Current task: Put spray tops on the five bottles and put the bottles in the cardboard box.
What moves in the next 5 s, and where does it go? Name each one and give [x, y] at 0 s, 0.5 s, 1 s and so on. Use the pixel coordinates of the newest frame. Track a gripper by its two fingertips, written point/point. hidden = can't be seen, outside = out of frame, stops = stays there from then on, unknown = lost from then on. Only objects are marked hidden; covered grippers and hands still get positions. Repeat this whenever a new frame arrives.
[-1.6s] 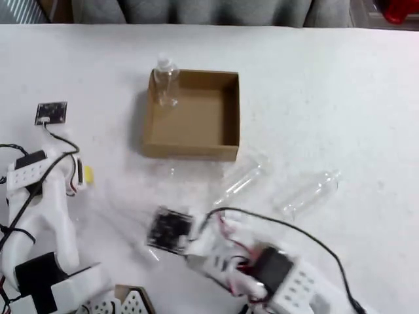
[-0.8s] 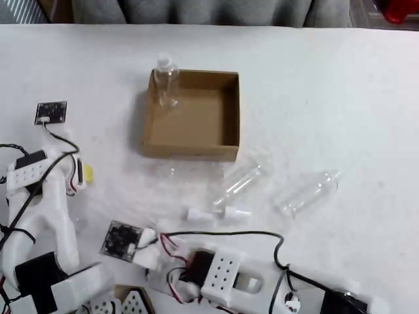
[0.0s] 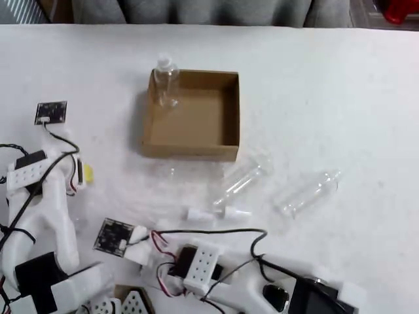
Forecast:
clear plastic bottle: [308, 194] [308, 194] [310, 193] [318, 188] [325, 183] [325, 175] stops
right gripper: [160, 266]/[166, 254] [193, 253]/[200, 242] [233, 242]/[240, 231] [301, 239]/[309, 229] [370, 237]/[378, 226] [395, 247]/[402, 236] [402, 254]/[410, 244] [402, 241]/[410, 237] [401, 229]/[410, 231] [398, 218]/[407, 225] [385, 213]/[395, 220]

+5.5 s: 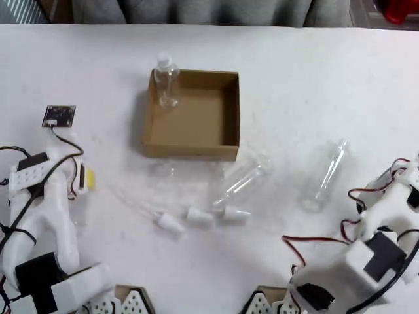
clear plastic bottle: [76, 195] [76, 195] [76, 190] [100, 167] [125, 143] [136, 142] [145, 146] [153, 150] [156, 152] stops
white spray top with tube: hidden hidden hidden hidden hidden hidden hidden [237, 63] [220, 61] [199, 59] [193, 64]
left gripper: [65, 185]/[92, 183] [65, 185]/[92, 183] [65, 177]/[92, 175] [88, 155]/[119, 158] [111, 133]/[146, 141] [122, 132]/[159, 140] [131, 137]/[167, 143] [139, 142]/[176, 147] [142, 145]/[178, 149] [143, 147]/[179, 151] [144, 147]/[180, 152]
right gripper: [373, 207]/[384, 213] [372, 205]/[383, 212] [376, 203]/[387, 210] [357, 194]/[370, 198] [338, 184]/[352, 186] [305, 146]/[325, 147] [269, 100]/[295, 102] [234, 54]/[265, 56] [210, 43]/[239, 44] [189, 41]/[215, 39] [182, 46]/[208, 44]

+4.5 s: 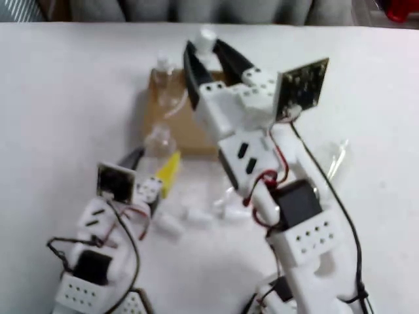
white spray top with tube: [199, 59] [193, 64] [187, 69] [182, 73] [191, 75] [189, 75] [175, 89] [177, 110] [168, 124] stops
right gripper: [189, 41]/[215, 39] [182, 46]/[208, 44] [175, 52]/[202, 48] [170, 57]/[196, 52] [181, 58]/[207, 53] [178, 58]/[204, 54] [162, 79]/[187, 72] [167, 101]/[189, 98] [158, 116]/[179, 114] [156, 120]/[178, 116] [165, 127]/[192, 118]

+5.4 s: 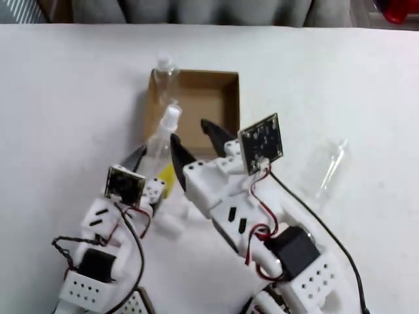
clear plastic bottle: [156, 156] [148, 148] [142, 140] [141, 130] [143, 130] [141, 130] [141, 133] [145, 138] [142, 133] [143, 124] [146, 114]
white spray top with tube: [168, 124] [151, 116] [138, 106] [137, 93] [139, 92] [137, 93] [138, 99] [137, 117] [133, 114] [135, 102] [139, 90]
left gripper: [145, 145]/[180, 154] [134, 138]/[170, 142] [125, 130]/[162, 131] [125, 119]/[161, 121] [128, 119]/[163, 121] [126, 119]/[161, 121] [125, 123]/[160, 126] [125, 131]/[164, 134] [123, 124]/[161, 128] [126, 115]/[162, 118] [130, 107]/[164, 109]
right gripper: [172, 133]/[202, 120] [175, 164]/[192, 155] [172, 189]/[177, 185] [145, 193]/[149, 188] [140, 191]/[145, 184] [132, 184]/[139, 176] [133, 173]/[141, 166] [140, 171]/[147, 164] [147, 174]/[153, 168] [178, 186]/[184, 182] [215, 201]/[221, 197]

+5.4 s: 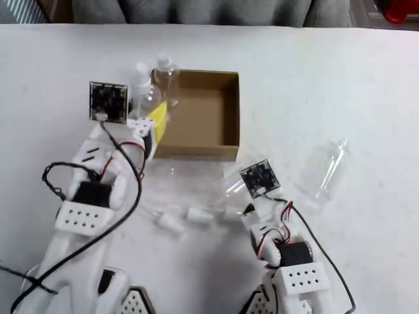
clear plastic bottle: [148, 106] [154, 100] [160, 97] [164, 99] [165, 100] [165, 97] [166, 99] stops
white spray top with tube: [143, 80] [150, 74] [157, 71] [162, 73] [162, 76] [161, 70] [163, 71] [163, 71] [164, 72] stops
left gripper: [133, 100]/[166, 101] [139, 94]/[171, 96] [145, 92]/[175, 93] [149, 94]/[179, 96] [150, 94]/[179, 96] [150, 90]/[178, 92] [151, 91]/[179, 93] [151, 91]/[180, 92] [151, 91]/[182, 93] [151, 92]/[185, 96] [146, 98]/[181, 102]

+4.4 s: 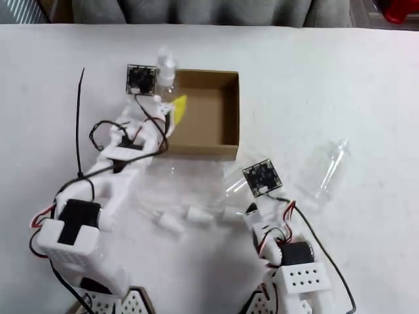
clear plastic bottle: [190, 173] [190, 173] [190, 173] [190, 173] [190, 173] [190, 173] [190, 173] [190, 173] [190, 173] [182, 172] [169, 170]
left gripper: [152, 92]/[186, 96] [147, 94]/[183, 98] [143, 114]/[172, 118] [139, 133]/[161, 137] [135, 152]/[151, 157] [111, 166]/[127, 168] [82, 178]/[98, 177] stops
right gripper: [247, 212]/[254, 208] [247, 212]/[254, 208] [247, 212]/[254, 208] [247, 212]/[254, 208] [247, 212]/[254, 208] [256, 215]/[263, 211] [255, 202]/[263, 197] [241, 195]/[252, 187] [228, 187]/[241, 177] [218, 185]/[232, 174] [211, 188]/[226, 175]

